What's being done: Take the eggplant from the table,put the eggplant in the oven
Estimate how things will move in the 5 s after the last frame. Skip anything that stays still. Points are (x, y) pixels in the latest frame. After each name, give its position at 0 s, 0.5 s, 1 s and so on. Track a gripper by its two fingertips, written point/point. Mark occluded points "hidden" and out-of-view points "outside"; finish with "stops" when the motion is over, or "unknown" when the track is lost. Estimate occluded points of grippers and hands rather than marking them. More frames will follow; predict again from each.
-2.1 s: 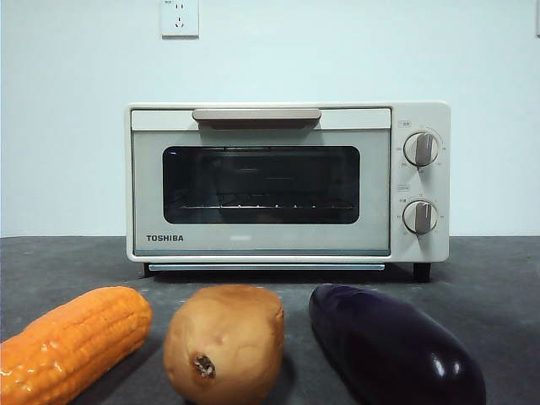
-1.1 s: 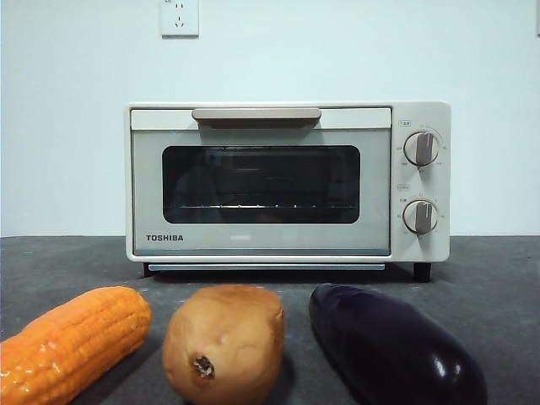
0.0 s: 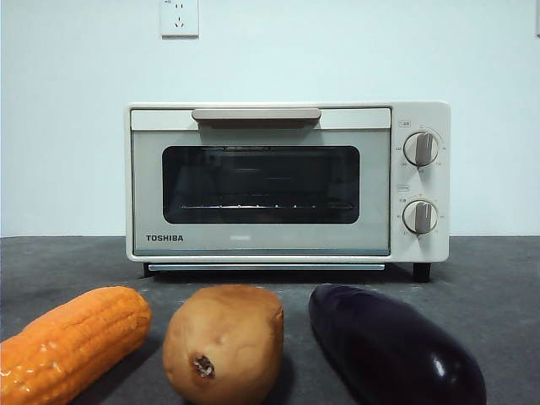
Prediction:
purple eggplant: (397, 348) (397, 348) (397, 348) (397, 348) (398, 348) (409, 348) (448, 247) (508, 13) hidden hidden hidden
oven door with glass window: (261, 181) (261, 181) (261, 181) (261, 181) (261, 181) (261, 181) (261, 181) (261, 181) (260, 182) (256, 210) (252, 270)
left gripper: outside outside (28, 61)/(31, 56) (50, 79)/(54, 74) (56, 84)/(60, 78) (56, 84)/(60, 78) (98, 77)/(103, 72) (203, 68)/(208, 64) (239, 114)/(246, 112) (231, 115)/(238, 112) (158, 121)/(165, 116)
right gripper: outside outside outside (376, 56)/(402, 73) (333, 194)/(400, 215) (326, 311)/(394, 308) (332, 319)/(384, 309) outside outside outside outside

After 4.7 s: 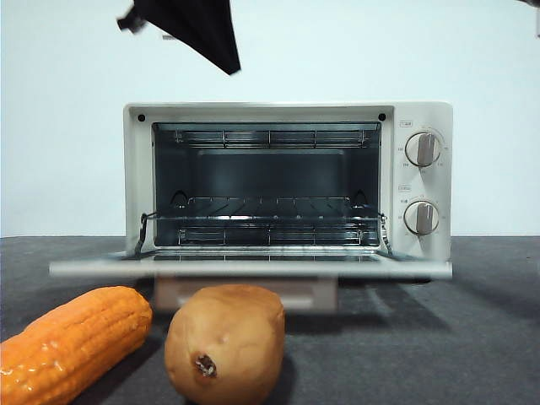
purple eggplant: hidden hidden (310, 145) (267, 178) (272, 191) (270, 193) (268, 193) (270, 192) hidden (270, 186) (270, 186)
oven door with glass window: (252, 267) (252, 272) (251, 274) (251, 274) (251, 274) (251, 274) (251, 274) (253, 269) (257, 217) (261, 185) (262, 181)
left gripper: (231, 73)/(239, 70) (94, 163)/(101, 157) (8, 217)/(15, 210) (12, 212)/(18, 205) (13, 215)/(20, 208) (20, 251)/(27, 244) (52, 296)/(59, 289) (84, 302)/(88, 296) (114, 239)/(118, 232) (145, 135)/(148, 130) (119, 56)/(123, 51)
right gripper: outside outside (271, 147)/(279, 134) (243, 190)/(247, 175) (246, 203)/(250, 186) (230, 132)/(235, 121) outside outside outside outside (471, 28)/(481, 33)

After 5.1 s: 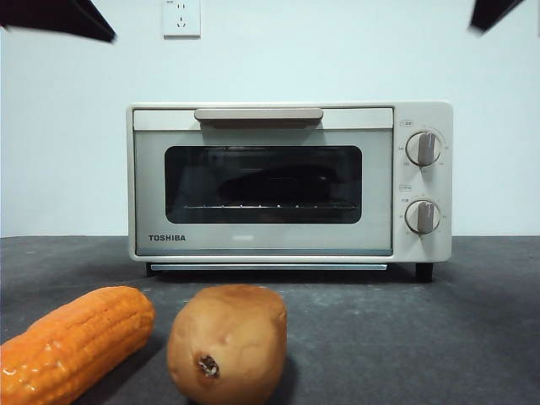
left gripper: (111, 41)/(116, 35) (52, 23)/(57, 16) outside outside outside outside outside outside outside outside outside
right gripper: (471, 28)/(481, 33) (424, 93)/(431, 100) (464, 111)/(468, 119) (472, 113)/(475, 121) (471, 112)/(474, 120) (471, 111)/(474, 120) (471, 111)/(474, 120) (472, 110)/(475, 119) (488, 95)/(491, 103) outside outside

